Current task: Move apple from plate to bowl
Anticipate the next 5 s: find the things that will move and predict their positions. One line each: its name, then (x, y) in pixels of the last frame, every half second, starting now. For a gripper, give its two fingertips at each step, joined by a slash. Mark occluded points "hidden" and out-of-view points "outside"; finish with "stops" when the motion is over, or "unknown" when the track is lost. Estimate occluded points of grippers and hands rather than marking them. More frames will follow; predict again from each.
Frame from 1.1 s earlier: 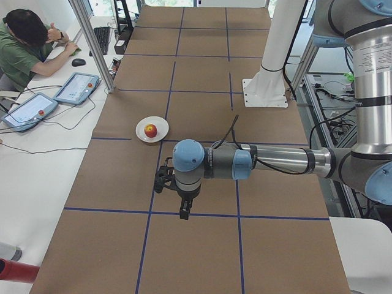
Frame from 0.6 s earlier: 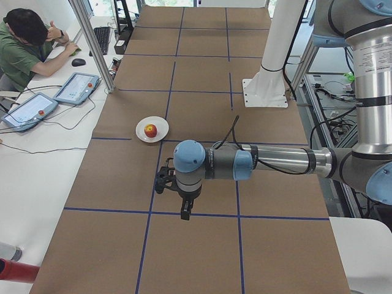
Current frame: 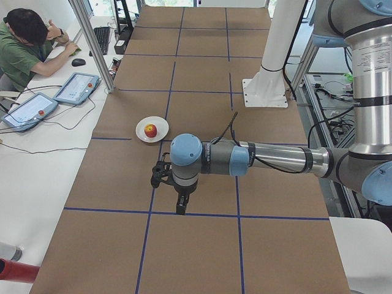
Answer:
red and yellow apple: (151, 130) (151, 130) (151, 130) (151, 130) (151, 130) (151, 130) (152, 130) (154, 128) (156, 127) (163, 133) (173, 147)
robot gripper: (180, 214)/(184, 203) (161, 174)/(164, 165) (142, 136)/(144, 129) (143, 130)/(145, 124) (145, 132)/(147, 125) (148, 136)/(150, 128) (151, 136)/(153, 128) (153, 135)/(155, 126) (155, 134)/(157, 125) (162, 141)/(164, 132) (173, 155)/(175, 146)

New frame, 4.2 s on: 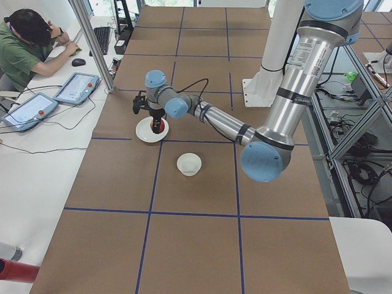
red and yellow apple: (157, 126) (167, 140) (177, 153) (185, 161) (188, 161) (189, 163) (190, 164) (191, 164) (191, 164) hidden hidden
robot gripper: (156, 133)/(158, 124) (167, 147)/(169, 138) (178, 162)/(180, 152) (186, 169)/(188, 160) (189, 169)/(191, 159) (190, 170)/(191, 160) (191, 172)/(192, 161) (189, 170)/(190, 159) (186, 175)/(187, 165) (184, 196)/(186, 185) (182, 218)/(185, 206)

